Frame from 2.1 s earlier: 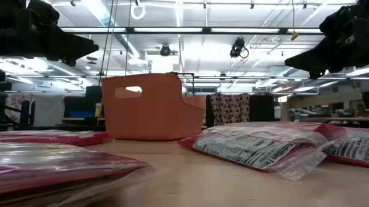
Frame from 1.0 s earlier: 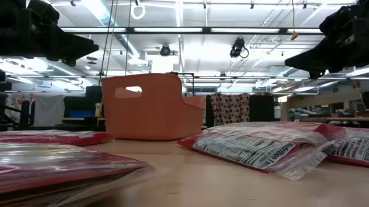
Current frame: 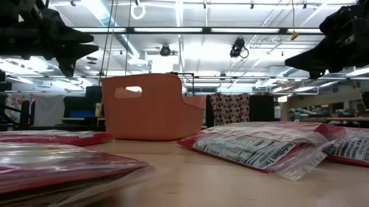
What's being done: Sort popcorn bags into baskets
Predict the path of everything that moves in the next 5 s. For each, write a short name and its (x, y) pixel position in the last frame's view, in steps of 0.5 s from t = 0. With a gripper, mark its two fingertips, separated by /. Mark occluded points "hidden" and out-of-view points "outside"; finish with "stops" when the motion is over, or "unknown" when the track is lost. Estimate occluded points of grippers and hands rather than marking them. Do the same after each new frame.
robot's left gripper: (97, 47)/(94, 39) (87, 19)/(78, 6) (62, 50)/(51, 33) outside outside outside outside outside outside outside outside

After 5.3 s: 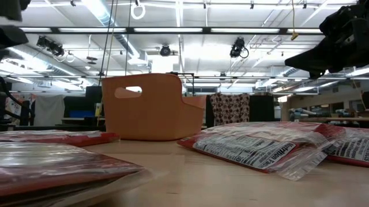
red popcorn bag: (56, 138) (56, 138) (58, 138) (66, 137) (68, 129) (83, 97) (116, 87) (128, 86) (139, 84) (148, 87) (146, 102)
robot's left gripper: outside outside outside (0, 139)/outside (3, 114)/(2, 114) (65, 56)/(65, 56) (116, 27)/(116, 27) outside (162, 15)/(162, 15) (143, 50)/(143, 50) (144, 80)/(144, 80)

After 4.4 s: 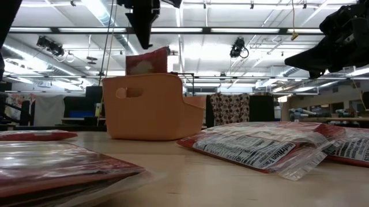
red popcorn bag: (148, 83) (146, 102) hidden hidden hidden hidden hidden hidden hidden hidden hidden
red popcorn bag: (30, 135) (30, 135) (30, 135) (30, 135) (30, 135) (30, 135) (30, 135) (26, 135) (17, 135) (28, 102) (112, 49)
robot's left gripper: (144, 49)/(144, 49) (141, 75)/(141, 75) (155, 83)/(155, 84) (191, 65)/(190, 65) (109, 57)/(104, 49) outside (8, 108)/(11, 108) (21, 132)/(25, 139) outside (15, 92)/(15, 92) (114, 5)/(114, 5)

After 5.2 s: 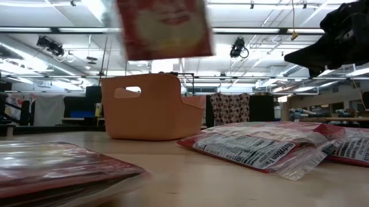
red popcorn bag: (164, 24) (179, 68) (150, 97) hidden hidden hidden hidden hidden hidden hidden hidden
red popcorn bag: (45, 172) (45, 172) (45, 172) (45, 172) (45, 172) (45, 172) (45, 172) (44, 166) (48, 152) (108, 55) (161, 46)
robot's left gripper: outside (176, 49)/(176, 49) (161, 91)/(161, 91) (166, 79)/(169, 77) (157, 34)/(148, 27) (11, 42)/outside outside outside outside (72, 48)/(70, 48) (162, 24)/(162, 24)

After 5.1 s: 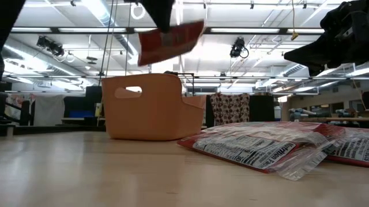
red popcorn bag: (171, 44) (156, 89) hidden hidden hidden hidden hidden hidden hidden hidden hidden
robot's left gripper: (162, 34)/(163, 33) (160, 80)/(160, 80) (161, 78)/(166, 78) (132, 57)/(134, 57) (136, 51)/(135, 51) (118, 32)/(118, 31) (120, 21)/(120, 20) (121, 21)/(121, 21) (122, 23)/(122, 23) (123, 40)/(123, 39) (110, 33)/(110, 32)
robot's right gripper: (283, 57)/(283, 57) (283, 55)/(283, 56) (283, 54)/(282, 55) (283, 53)/(282, 53) (283, 52)/(282, 53) (283, 52)/(282, 53) (283, 32)/(283, 32) (271, 68)/(271, 69) (262, 103)/(266, 103) (261, 124)/(265, 121) (264, 135)/(266, 130)

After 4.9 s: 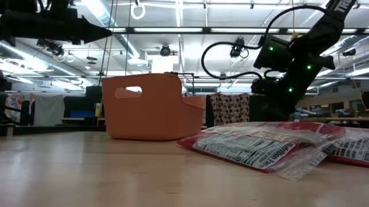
red popcorn bag: hidden hidden hidden (188, 74) (156, 94) hidden hidden hidden hidden hidden hidden
red popcorn bag with nutrition label: (254, 147) (254, 147) (254, 147) (254, 147) (254, 147) (254, 147) (254, 147) (253, 148) (251, 150) (248, 152) (246, 155)
robot's right gripper: (262, 131)/(265, 127) (266, 135)/(267, 135) (242, 89)/(242, 89) (190, 70)/(190, 69) (164, 97)/(163, 93) (188, 89)/(188, 84) (252, 113)/(249, 109) (263, 127)/(258, 117) (257, 133)/(253, 122) (258, 141)/(253, 130) (257, 137)/(256, 136)

